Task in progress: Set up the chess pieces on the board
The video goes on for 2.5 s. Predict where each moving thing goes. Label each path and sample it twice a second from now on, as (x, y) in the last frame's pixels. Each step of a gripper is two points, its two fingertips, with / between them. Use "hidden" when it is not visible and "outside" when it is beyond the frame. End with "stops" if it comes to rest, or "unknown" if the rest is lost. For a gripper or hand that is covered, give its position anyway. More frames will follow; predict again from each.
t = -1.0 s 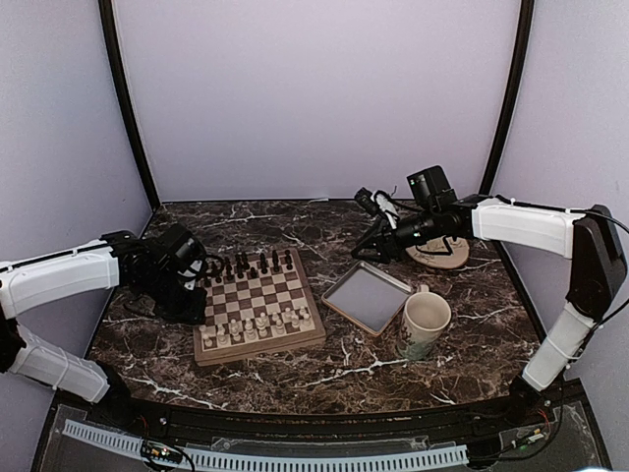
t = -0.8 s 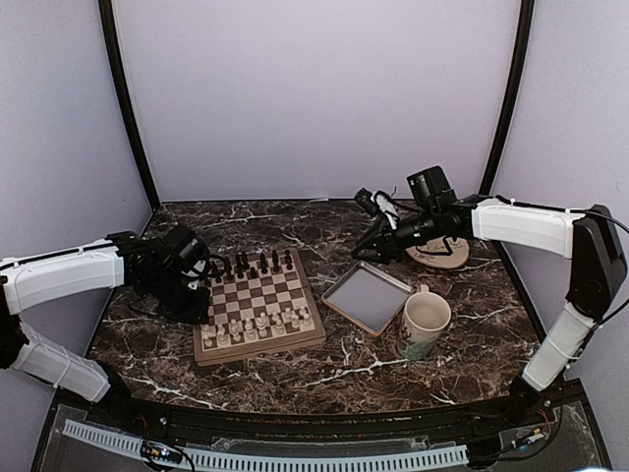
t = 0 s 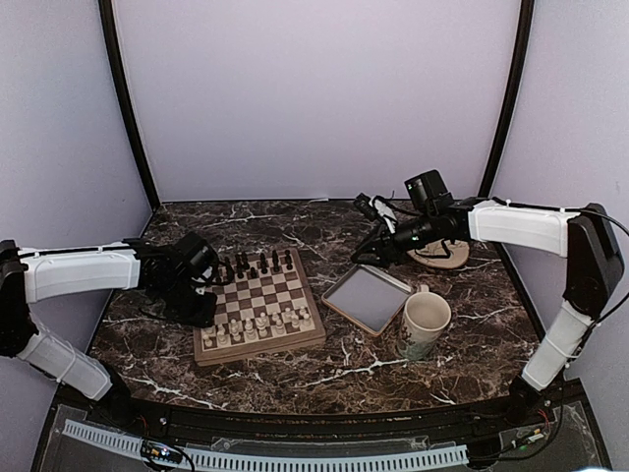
robot's left gripper: (205, 322)/(210, 323) (202, 323)/(212, 325) (200, 321)/(213, 323) (210, 277)/(224, 280) (195, 205)/(230, 217) (161, 207)/(201, 212)
robot's right gripper: (353, 259)/(357, 250) (353, 260)/(357, 250) (355, 261)/(359, 252) (380, 229)/(388, 218) (446, 199)/(477, 187) (475, 191)/(507, 189)

